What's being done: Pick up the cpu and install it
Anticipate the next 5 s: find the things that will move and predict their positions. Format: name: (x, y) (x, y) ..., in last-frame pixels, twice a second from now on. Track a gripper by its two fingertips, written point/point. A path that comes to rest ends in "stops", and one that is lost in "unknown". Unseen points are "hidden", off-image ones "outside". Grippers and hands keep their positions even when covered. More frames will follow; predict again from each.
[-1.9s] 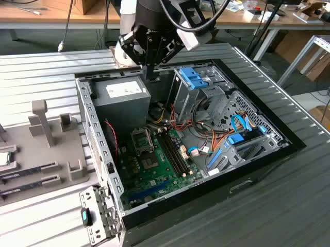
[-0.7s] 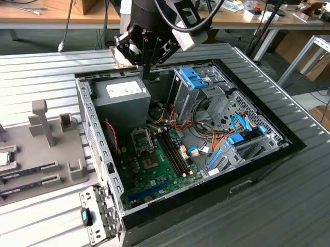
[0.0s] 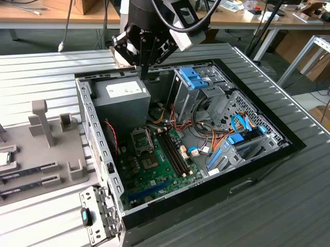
gripper: (143, 78)/(143, 78) (142, 78)/(142, 78) (140, 79)/(140, 79) (139, 79)/(139, 79) (138, 79)/(138, 79) (137, 79)/(136, 79) (135, 79)/(135, 79) (133, 79)/(133, 80) (132, 80)/(132, 80) stops

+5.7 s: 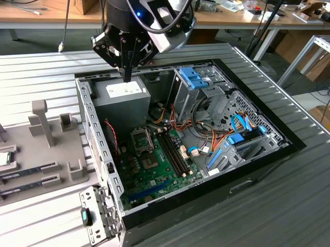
gripper: (127, 80)/(127, 80) (125, 80)/(125, 81) (124, 81)/(123, 81) (122, 81)/(121, 81) (121, 81)/(120, 81) (118, 81)/(117, 81) (116, 82)/(116, 82) (114, 82)/(114, 82) (112, 82)/(112, 82) (111, 82)/(110, 82) (109, 82)/(109, 82)

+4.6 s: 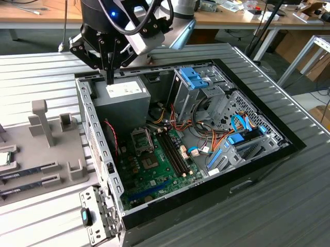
gripper: (110, 82)/(110, 82) (109, 83)/(108, 83) (107, 83)/(107, 83) (105, 83)/(105, 83) (103, 83)/(103, 83) (100, 84)/(100, 84) (97, 84)/(97, 84) (95, 84)/(94, 84) (92, 85)/(92, 85) (90, 85)/(90, 85) (88, 85)/(88, 85)

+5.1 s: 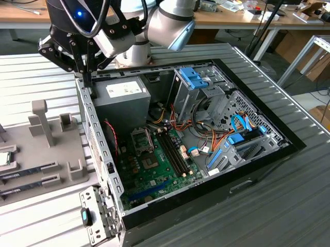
gripper: (88, 85)/(88, 85) (86, 85)/(86, 86) (84, 86)/(84, 86) (82, 86)/(82, 86) (80, 86)/(80, 86) (79, 86)/(78, 86) (77, 87)/(77, 87) (76, 87)/(76, 87) stops

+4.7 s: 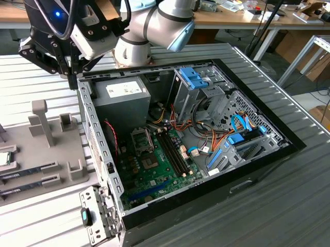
gripper: (75, 87)/(74, 87) (74, 87)/(74, 87) (73, 88)/(73, 88) (73, 88)/(73, 88) (72, 88)/(71, 88) (70, 89)/(70, 89) (70, 89)/(69, 89) (69, 89)/(68, 89) (68, 90)/(67, 90) stops

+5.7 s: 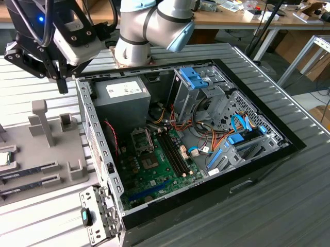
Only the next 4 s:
gripper: (64, 91)/(64, 91) (64, 91)/(63, 91) (62, 92)/(62, 92) (60, 93)/(60, 93) (59, 93)/(58, 93) (58, 93)/(58, 93) stops

